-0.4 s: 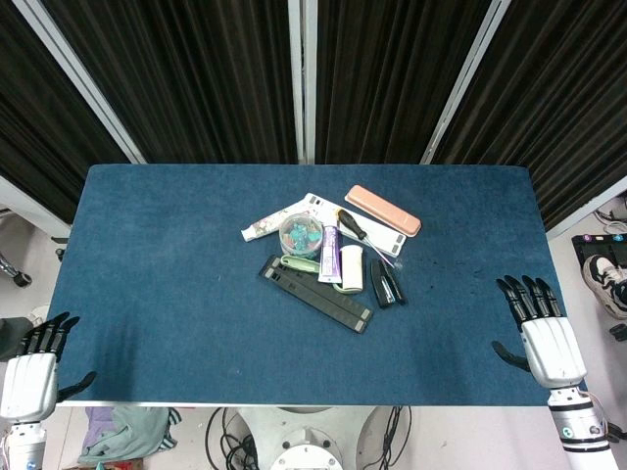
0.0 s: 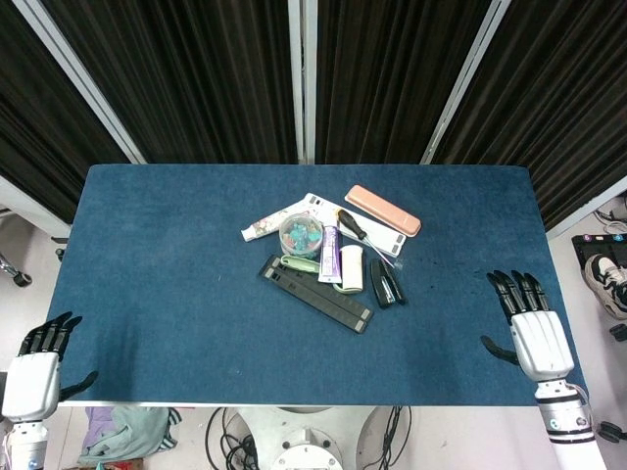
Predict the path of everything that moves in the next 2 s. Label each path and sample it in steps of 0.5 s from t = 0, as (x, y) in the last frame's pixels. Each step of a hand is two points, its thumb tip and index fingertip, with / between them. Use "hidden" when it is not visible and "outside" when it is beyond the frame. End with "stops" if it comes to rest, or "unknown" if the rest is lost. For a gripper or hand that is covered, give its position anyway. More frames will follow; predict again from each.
black-handled screwdriver: (361, 233) (361, 233) (361, 233) (368, 240) (372, 245)
left robot hand: (97, 372)/(81, 317) (92, 379)/(75, 324) (84, 383)/(65, 329) stops
right robot hand: (482, 337)/(488, 274) (394, 312)/(389, 245) (361, 297)/(355, 242) (361, 297)/(351, 242) (361, 297)/(349, 242)

